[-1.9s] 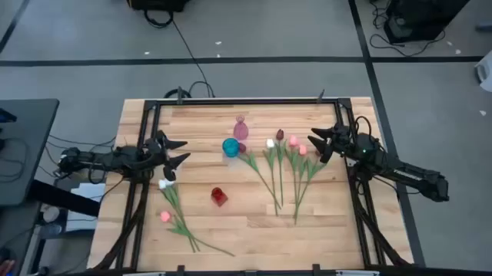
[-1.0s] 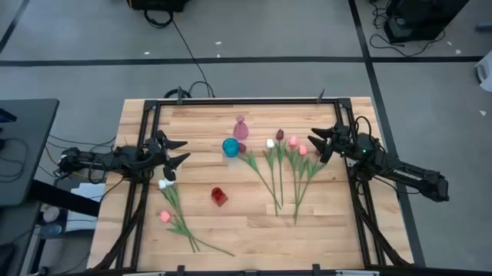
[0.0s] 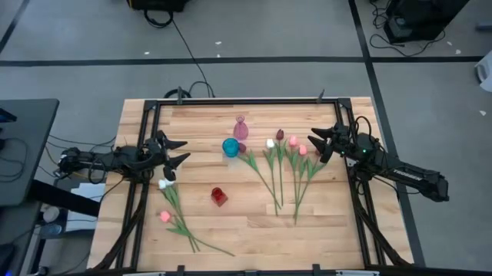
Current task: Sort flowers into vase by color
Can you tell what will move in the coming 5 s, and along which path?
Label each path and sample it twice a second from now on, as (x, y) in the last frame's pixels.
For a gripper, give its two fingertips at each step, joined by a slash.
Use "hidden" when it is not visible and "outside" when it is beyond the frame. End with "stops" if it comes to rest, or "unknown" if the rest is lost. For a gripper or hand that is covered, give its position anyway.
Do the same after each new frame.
dark red tulip: (309, 179) (309, 179) (309, 179) (309, 179) (309, 179) (309, 179) (309, 179) (309, 179) (309, 179) (310, 174) (315, 147)
robot's left gripper: (188, 143)/(190, 154) (188, 143)/(190, 154) (187, 143)/(190, 153) (183, 137)/(185, 148) (183, 137)/(185, 148) (182, 139)/(183, 150) (189, 140)/(191, 150) (195, 138)/(198, 148) (193, 133)/(197, 142) stops
robot's right gripper: (308, 137)/(311, 130) (308, 137)/(311, 130) (308, 137)/(311, 130) (308, 135)/(312, 128) (314, 128)/(316, 121) (304, 144)/(304, 139) (296, 155)/(301, 151) (309, 168)/(318, 165) (314, 163)/(322, 161) (315, 164)/(318, 164) (308, 129)/(309, 129)

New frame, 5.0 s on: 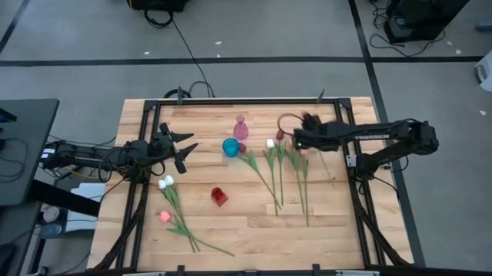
dark red tulip: (315, 147) (262, 105) (250, 93) (244, 99) (240, 107) stops
dark red tulip: (281, 163) (281, 163) (281, 163) (281, 163) (281, 163) (281, 163) (281, 163) (281, 163) (282, 160) (270, 144) (247, 120)
robot's right gripper: (308, 129)/(309, 129) (257, 95)/(257, 94) (253, 82)/(253, 82) (243, 90)/(243, 90) (237, 101)/(240, 97) (253, 118)/(257, 112) (270, 147)/(276, 145) (278, 145)/(283, 143) (278, 147)/(282, 145) (273, 136)/(273, 136) (239, 110)/(240, 110)

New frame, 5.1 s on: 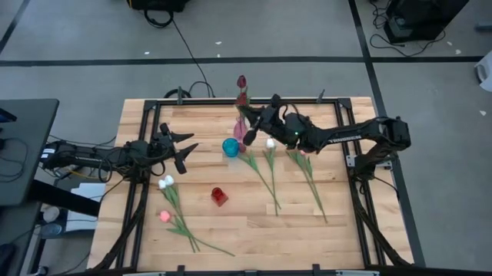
dark red tulip: (243, 116) (245, 109) (245, 103) (246, 103) (247, 104) (243, 110) (245, 113) (248, 114) (252, 114) stops
robot's right gripper: (240, 106)/(240, 105) (245, 94)/(245, 94) (244, 91)/(244, 91) (247, 90)/(247, 90) (247, 92)/(247, 91) (240, 100)/(240, 100) (239, 105)/(241, 102) (243, 114)/(248, 107) (263, 127)/(268, 121) (278, 137)/(283, 131) (298, 157)/(304, 153)

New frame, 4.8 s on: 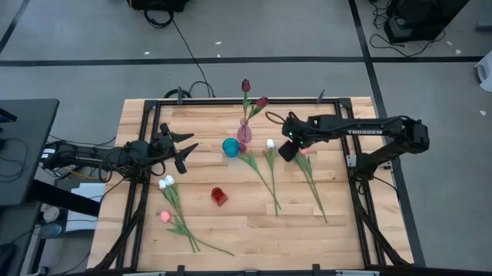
pink tulip: (312, 180) (312, 180) (312, 180) (312, 180) (316, 174) (258, 174) (242, 149) (231, 134) (227, 135) (227, 139) (226, 144)
robot's right gripper: (288, 148)/(294, 143) (310, 170)/(316, 167) (309, 177)/(315, 173) (311, 182)/(317, 179) (317, 175)/(318, 175) (259, 184)/(259, 184) (223, 158)/(223, 158) (226, 133)/(226, 132) (225, 132)/(225, 132) (225, 135)/(227, 131) (233, 152)/(236, 145)

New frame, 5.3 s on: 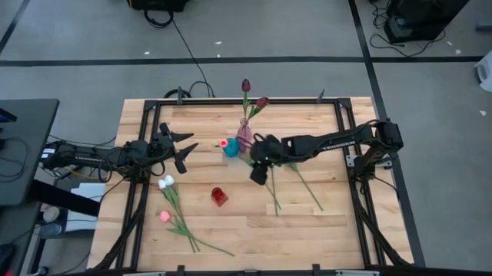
pink tulip: (226, 147) (226, 147) (226, 147) (226, 147) (224, 145) (215, 138) stops
pink tulip: (298, 173) (298, 173) (298, 173) (294, 171) (262, 159) (236, 131) (228, 121) (223, 121) (220, 129) stops
robot's right gripper: (252, 165)/(255, 158) (293, 176)/(299, 171) (298, 177)/(302, 174) (301, 177)/(301, 177) (267, 164)/(267, 164) (241, 131)/(241, 131) (231, 123)/(231, 123) (224, 126)/(224, 126) (230, 138)/(231, 136) (246, 156)/(249, 151) (258, 167)/(261, 163)

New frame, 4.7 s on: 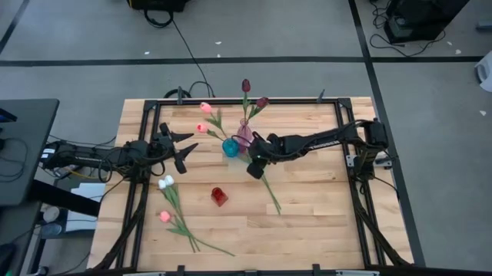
white tulip: (263, 176) (265, 176) (275, 174) (271, 176) (230, 179) (220, 159) (215, 165) stops
robot's left gripper: (194, 134)/(198, 143) (194, 135)/(198, 144) (194, 135)/(198, 144) (194, 135)/(198, 144) (194, 135)/(198, 144) (194, 135)/(198, 144) (195, 135)/(199, 144) (195, 135)/(200, 144) (200, 184)/(195, 193) (186, 203)/(181, 212) (187, 203)/(185, 211)
robot's right gripper: (254, 160)/(257, 156) (262, 170)/(265, 165) (269, 171)/(270, 170) (264, 174)/(264, 174) (227, 179)/(227, 179) (219, 161)/(219, 160) (214, 167)/(214, 167) (214, 174)/(214, 173) (240, 176)/(240, 170) (247, 170)/(249, 164) (249, 166)/(250, 160)

